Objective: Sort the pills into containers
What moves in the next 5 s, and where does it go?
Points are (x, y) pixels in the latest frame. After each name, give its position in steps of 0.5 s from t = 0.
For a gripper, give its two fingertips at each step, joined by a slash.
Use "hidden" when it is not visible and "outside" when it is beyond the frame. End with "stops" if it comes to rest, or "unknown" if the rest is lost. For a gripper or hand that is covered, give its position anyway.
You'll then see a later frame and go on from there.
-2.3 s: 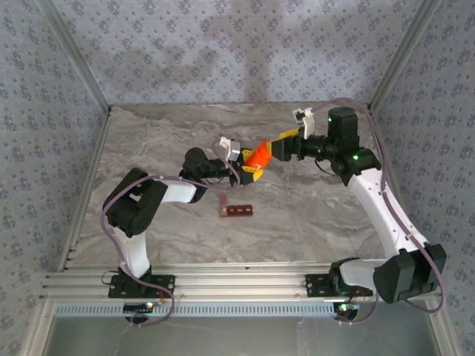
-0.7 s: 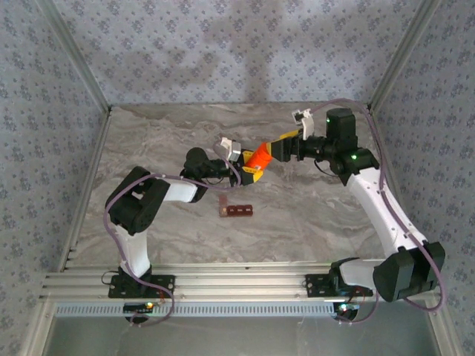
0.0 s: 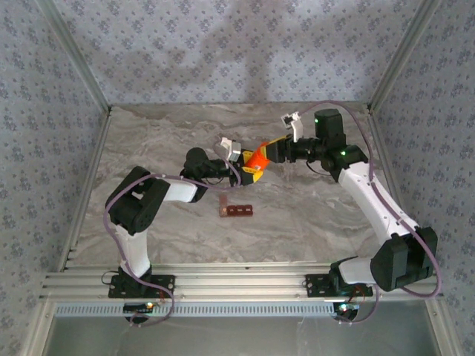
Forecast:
robot's right gripper: (261, 150)/(268, 146) (257, 149)/(265, 146) (254, 147)/(263, 145) (263, 139)/(278, 135) (263, 148)/(277, 140) (261, 151)/(270, 144) (258, 149)/(265, 145) (253, 147)/(262, 146) (261, 147)/(277, 145) (259, 148)/(273, 139) (253, 154)/(265, 144)

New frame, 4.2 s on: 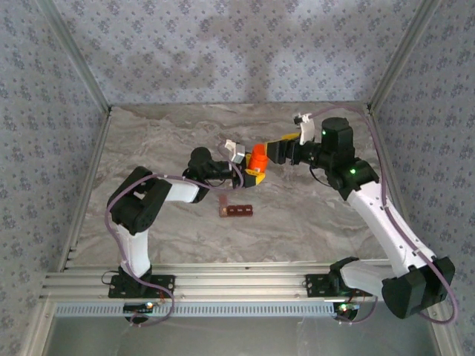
robot's right gripper: (265, 145)/(281, 139) (254, 152)/(267, 143) (252, 153)/(263, 145) (254, 153)/(262, 147) (251, 153)/(262, 150) (257, 150)/(276, 146) (264, 146)/(279, 137) (256, 152)/(269, 142) (257, 152)/(265, 146) (255, 153)/(266, 151) (258, 148)/(277, 144)

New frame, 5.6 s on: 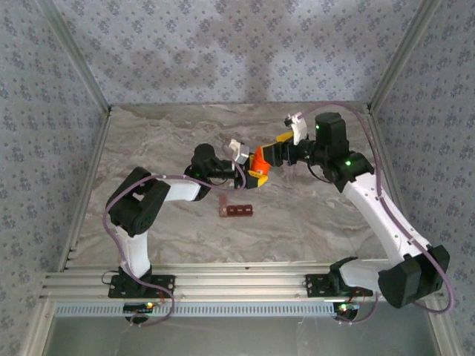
robot's right gripper: (262, 149)/(277, 140) (256, 154)/(267, 146) (254, 154)/(264, 150) (253, 152)/(267, 151) (265, 145)/(283, 137) (257, 157)/(270, 148) (257, 156)/(265, 152) (256, 154)/(267, 153) (265, 145)/(283, 139) (256, 155)/(269, 146) (257, 156)/(264, 151)

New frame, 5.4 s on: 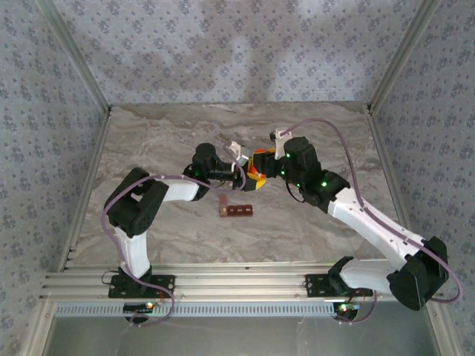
robot's right gripper: (255, 156)/(266, 153) (254, 154)/(273, 150) (255, 155)/(271, 145) (258, 156)/(266, 151) (257, 158)/(268, 155) (262, 147)/(280, 141) (257, 153)/(270, 143) (257, 157)/(267, 149) (256, 157)/(265, 151) stops

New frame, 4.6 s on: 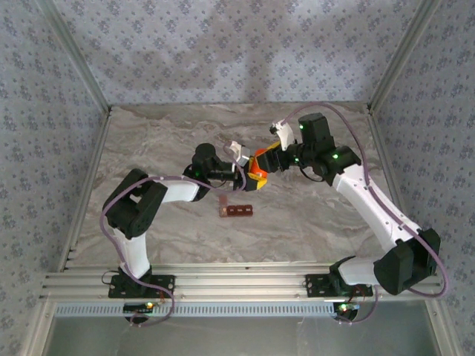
robot's right gripper: (256, 159)/(267, 151) (256, 160)/(265, 154) (254, 159)/(266, 157) (263, 154)/(282, 148) (258, 158)/(271, 148) (257, 158)/(265, 152) (255, 159)/(266, 158) (261, 155)/(280, 149) (260, 155)/(272, 147) (259, 158)/(269, 151) (259, 162)/(272, 154)

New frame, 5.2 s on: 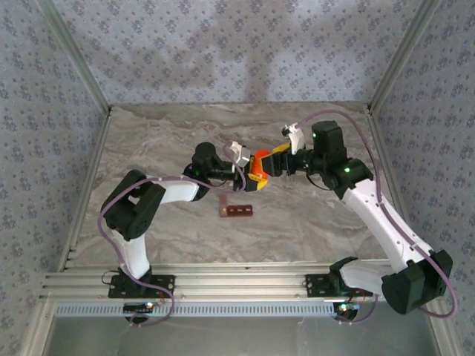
robot's right gripper: (260, 160)/(273, 152) (255, 157)/(267, 149) (253, 157)/(263, 153) (253, 153)/(266, 151) (261, 154)/(277, 144) (258, 162)/(271, 151) (257, 160)/(269, 150) (259, 158)/(266, 153) (257, 159)/(267, 158) (265, 157)/(284, 152) (261, 154)/(275, 146)

